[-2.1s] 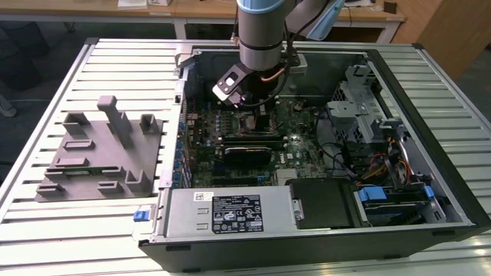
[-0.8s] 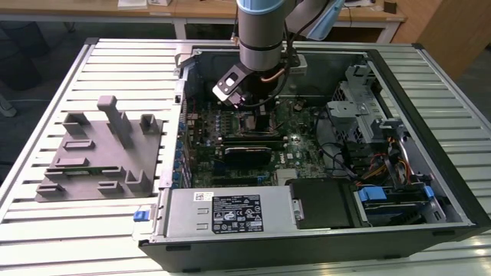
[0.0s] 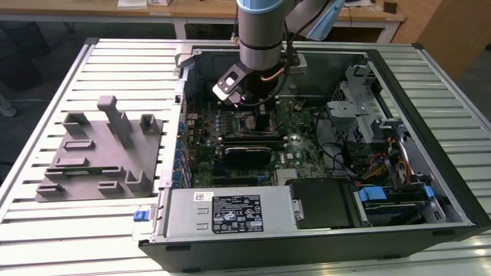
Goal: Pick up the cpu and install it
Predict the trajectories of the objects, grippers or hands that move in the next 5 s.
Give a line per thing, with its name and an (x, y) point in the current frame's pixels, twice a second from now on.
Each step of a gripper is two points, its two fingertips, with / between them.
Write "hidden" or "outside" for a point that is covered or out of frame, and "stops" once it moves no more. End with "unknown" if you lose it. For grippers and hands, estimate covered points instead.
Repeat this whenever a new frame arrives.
gripper: (259, 134)/(256, 118) (259, 134)/(256, 118) (259, 134)/(256, 118) (259, 133)/(256, 118) (259, 131)/(256, 116) (258, 128)/(256, 115) (257, 124)/(256, 117) (257, 120)/(257, 119) (257, 118)/(257, 118) stops

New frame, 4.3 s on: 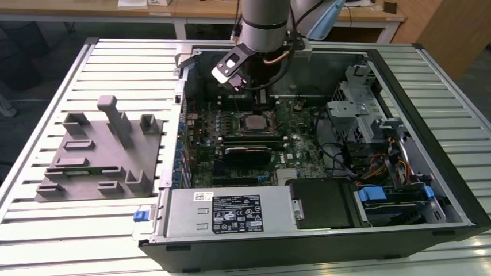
gripper: (257, 117)/(257, 117) (257, 116)/(257, 116) (257, 114)/(257, 114) (257, 113)/(257, 113) (257, 112)/(257, 112) (257, 112)/(257, 112) (258, 110)/(257, 110) (258, 110)/(258, 110) (258, 111)/(258, 111) (258, 108)/(258, 108) (261, 108)/(261, 108)

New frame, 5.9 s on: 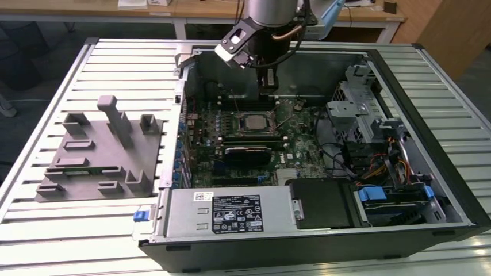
gripper: (262, 104)/(262, 104) (262, 104)/(262, 104) (264, 104)/(264, 104) (268, 104)/(268, 104) (272, 104)/(272, 104) (274, 104)/(274, 104) (275, 105)/(275, 105) (280, 106)/(279, 106) (285, 107)/(285, 106) (288, 107)/(287, 107) (290, 107)/(290, 107)

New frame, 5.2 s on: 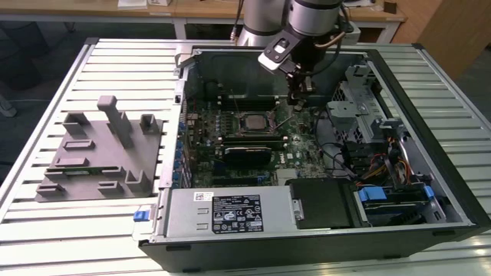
metal CPU socket retention frame: (282, 116) (282, 116) (282, 116) (282, 116) (282, 116) (282, 116) (281, 115) (279, 114) (277, 113) (274, 112) (271, 113)
gripper: (291, 107)/(291, 107) (294, 108)/(294, 108) (296, 108)/(296, 108) (298, 109)/(298, 109) (297, 111)/(297, 111) (297, 113)/(297, 113) (295, 113)/(295, 113) (293, 113)/(293, 113) (289, 113)/(289, 112) (286, 113)/(286, 112) (282, 113)/(282, 112)

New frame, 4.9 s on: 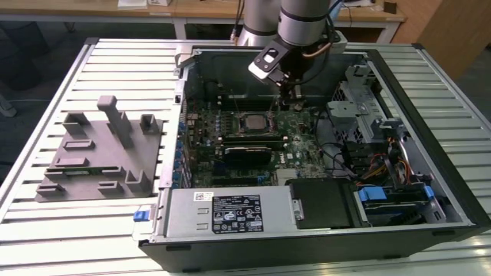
metal CPU socket retention frame: (272, 112) (267, 115) (261, 118) (256, 122) stops
gripper: (283, 113)/(283, 112) (280, 113)/(280, 112) (277, 113)/(276, 112) (273, 113)/(272, 113) (267, 114)/(267, 113) (261, 114)/(261, 114) (261, 114)/(261, 114) (261, 115)/(261, 114) (260, 115)/(260, 115) stops

